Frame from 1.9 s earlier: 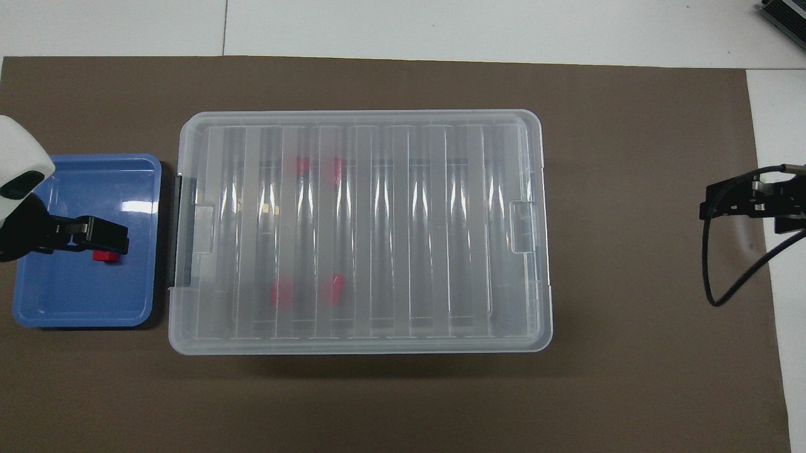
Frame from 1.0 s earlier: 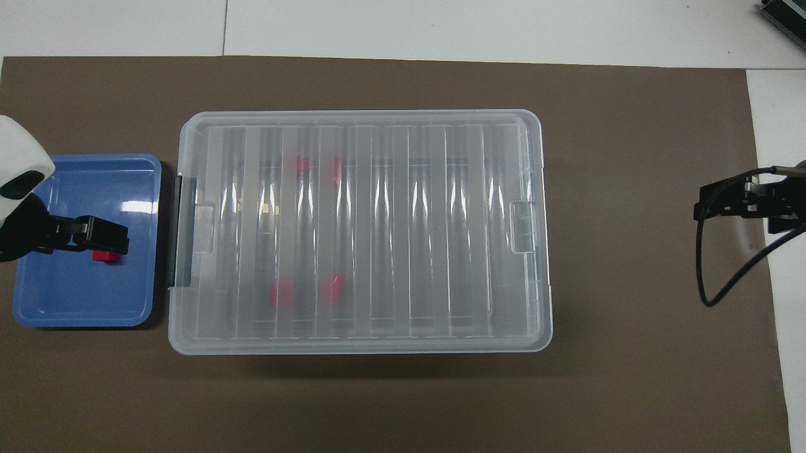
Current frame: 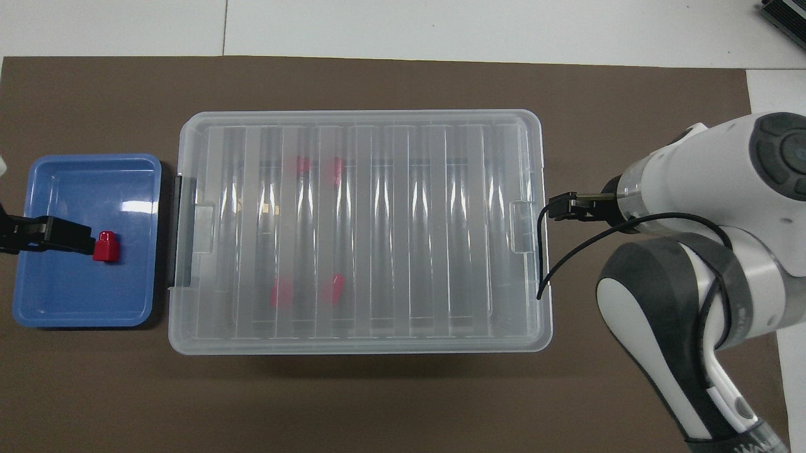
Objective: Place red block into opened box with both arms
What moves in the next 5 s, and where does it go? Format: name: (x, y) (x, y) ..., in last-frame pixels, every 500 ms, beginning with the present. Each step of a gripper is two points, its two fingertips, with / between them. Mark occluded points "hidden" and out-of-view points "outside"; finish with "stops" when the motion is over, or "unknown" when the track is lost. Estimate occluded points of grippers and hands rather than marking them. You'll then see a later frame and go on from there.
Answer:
clear ribbed plastic lid: (361, 232) (361, 232) (367, 231) (398, 230) (435, 229) (469, 229) (500, 229) (508, 229) stops
red block: (106, 248) (106, 248) (106, 248) (106, 248) (106, 248) (106, 248) (106, 248) (106, 248) (106, 248) (107, 246) (86, 234)
robot's left gripper: (98, 243)/(28, 245) (6, 257)/outside outside (7, 256)/outside (51, 249)/outside (91, 238)/(40, 244) (111, 235)/(64, 244) (119, 240)/(72, 243) (128, 253)/(82, 254) (119, 255)/(101, 255) (103, 249)/(86, 249)
robot's right gripper: (619, 217)/(563, 213) (583, 215)/(532, 213) (590, 215)/(539, 212) (618, 212)/(568, 207) (655, 210)/(605, 205) (695, 209)/(645, 206) (714, 211)/(664, 208) (723, 212)/(673, 209) (721, 212)/(669, 210) (743, 222)/(683, 217) (798, 217)/(728, 210)

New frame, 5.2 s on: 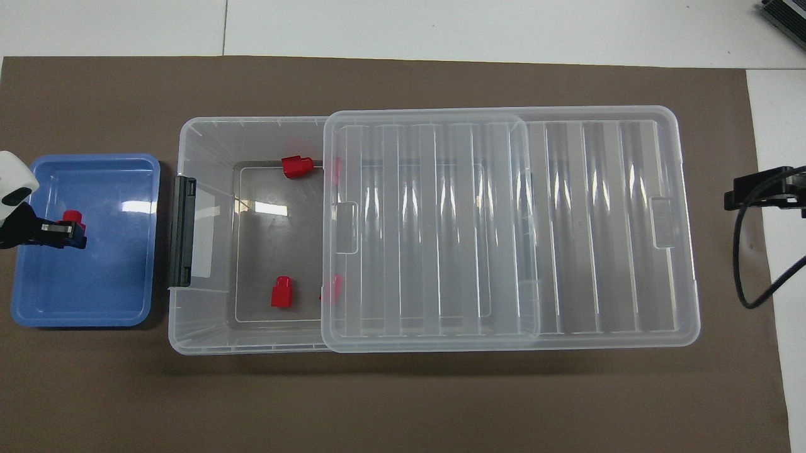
red block: (71, 226) (101, 211) (166, 208) (244, 212) (255, 216) (258, 220) (259, 224) hidden hidden hidden hidden
robot's left gripper: (86, 243)/(68, 243) (109, 223)/(88, 226) (183, 213)/(162, 220) (260, 217)/(240, 225) (270, 221)/(252, 228) (272, 229)/(255, 235) (270, 229)/(253, 234) (282, 230)/(266, 235) stops
robot's right gripper: (803, 210)/(732, 203) (791, 217)/(721, 210) (787, 221)/(718, 213) (785, 223)/(717, 215) (786, 225)/(718, 218) (787, 226)/(718, 218) stops

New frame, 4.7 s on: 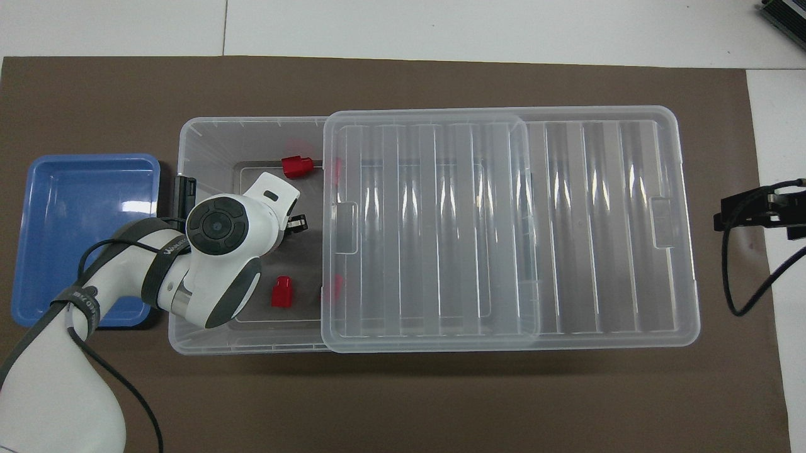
robot's left gripper: (286, 227)/(270, 231) (286, 226)/(270, 230) (297, 224)/(255, 235) (295, 221)/(253, 232) (290, 216)/(245, 228) (280, 214)/(233, 227) (268, 218)/(217, 232) (238, 220)/(181, 231) (153, 243)/(87, 246) (69, 261)/(2, 254) (51, 271)/outside
robot's right gripper: (788, 231)/(720, 223) (788, 232)/(720, 223) (788, 232)/(721, 224) (789, 234)/(721, 225) (790, 234)/(722, 226) (790, 236)/(722, 227) (791, 229)/(723, 220) (793, 219)/(727, 209) (748, 213)/(729, 209) (720, 209)/(719, 209) (703, 201)/(702, 201)

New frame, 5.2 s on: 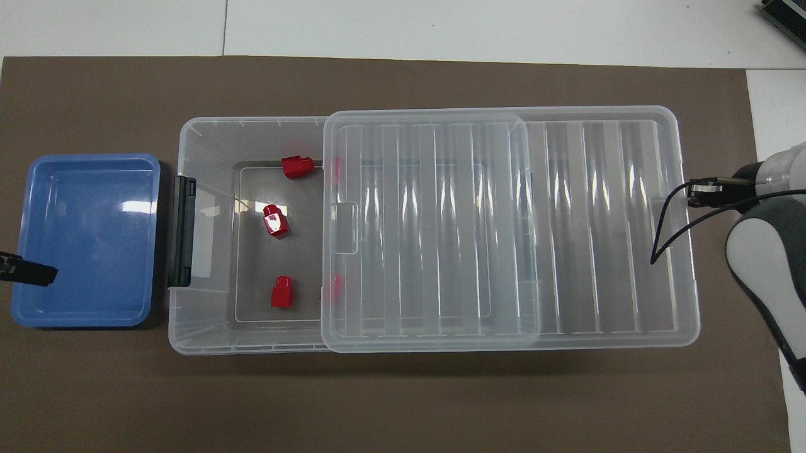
clear ribbed plastic lid: (508, 229) (481, 230) (438, 231) (404, 232) (377, 232) (363, 232) stops
robot's left gripper: (46, 274)/outside (60, 265)/outside (102, 253)/(38, 251) (134, 250)/(72, 247) (146, 232)/(84, 231) (145, 225)/(81, 223) (138, 228)/(71, 226) (147, 231)/(79, 227) (146, 230)/(78, 227) (135, 230)/(66, 227) (124, 232)/(53, 231)
robot's right gripper: (694, 201)/(693, 201) (663, 202)/(662, 202) (620, 204)/(620, 204) (586, 208)/(586, 208) (567, 212)/(566, 212) (552, 216)/(551, 216) (552, 216)/(552, 216) (586, 210)/(586, 210) (673, 199)/(643, 194) (786, 208)/(720, 190) (793, 216)/(725, 199)

